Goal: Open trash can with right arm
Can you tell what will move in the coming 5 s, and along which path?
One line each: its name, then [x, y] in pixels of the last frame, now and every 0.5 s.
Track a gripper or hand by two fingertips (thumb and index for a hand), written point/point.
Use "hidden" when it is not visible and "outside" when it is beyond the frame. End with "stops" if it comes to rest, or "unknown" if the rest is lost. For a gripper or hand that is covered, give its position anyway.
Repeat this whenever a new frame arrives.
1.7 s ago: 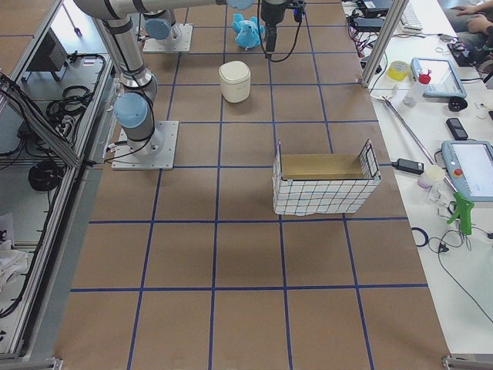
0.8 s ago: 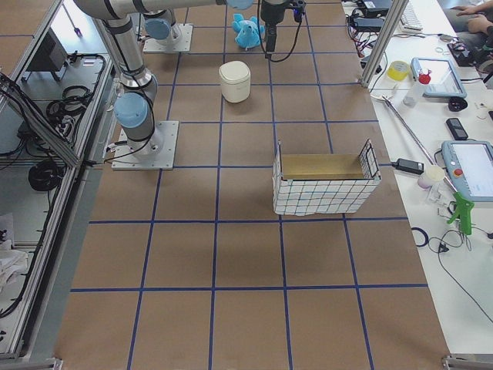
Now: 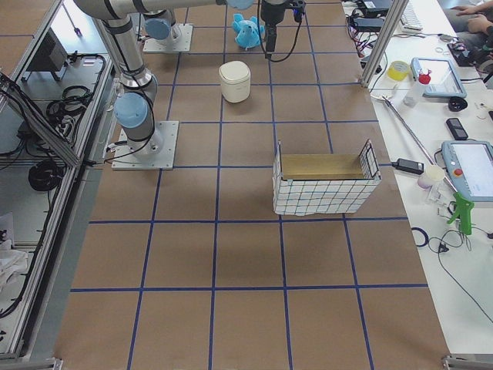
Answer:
human hand: [457, 15]/[451, 8] [457, 15]/[452, 8] [457, 15]/[452, 8] [458, 15]/[453, 8] [452, 13]/[448, 7] [446, 12]/[442, 5] [440, 11]/[436, 4] [427, 20]/[423, 14] [420, 27]/[415, 21] stops
robot's right gripper: [267, 42]/[268, 58] [267, 41]/[267, 57] [261, 38]/[260, 44] [250, 34]/[250, 35] [243, 39]/[243, 39] [238, 50]/[238, 50] [238, 59]/[238, 59] [238, 67]/[238, 67] [237, 69]/[237, 70] [234, 72]/[234, 73] [233, 74]/[233, 74]

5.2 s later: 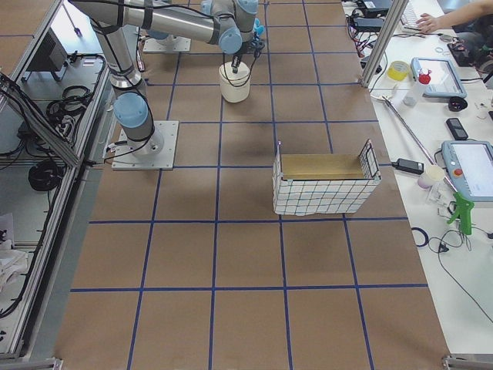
robot's right gripper: [234, 72]/[234, 72] [239, 56]/[239, 56] [248, 41]/[248, 41] [258, 38]/[257, 44] [267, 37]/[269, 50] [273, 45]/[276, 60] [273, 45]/[275, 62] [267, 48]/[268, 64] stops

